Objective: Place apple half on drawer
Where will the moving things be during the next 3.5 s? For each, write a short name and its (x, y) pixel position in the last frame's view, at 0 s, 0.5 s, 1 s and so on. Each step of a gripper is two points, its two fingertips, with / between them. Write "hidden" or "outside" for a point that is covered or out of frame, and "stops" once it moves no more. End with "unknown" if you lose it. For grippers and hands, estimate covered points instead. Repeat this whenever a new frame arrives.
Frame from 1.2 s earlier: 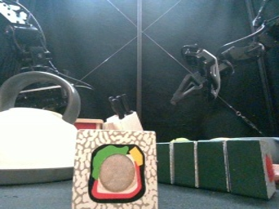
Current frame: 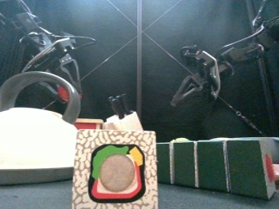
red apple half: (69, 93) (75, 89) (78, 90) (79, 97) (77, 105) (76, 113) (75, 120) (75, 120)
left gripper: (80, 95)/(62, 101) (84, 89)/(68, 96) (88, 90)/(71, 97) (88, 98)/(71, 104) (86, 107)/(70, 111) (85, 113)/(68, 117) (85, 118)/(66, 120) (86, 116)/(64, 118)
right gripper: (171, 103)/(175, 106) (171, 105)/(175, 108) (171, 108)/(175, 110) (172, 111)/(175, 114) stops

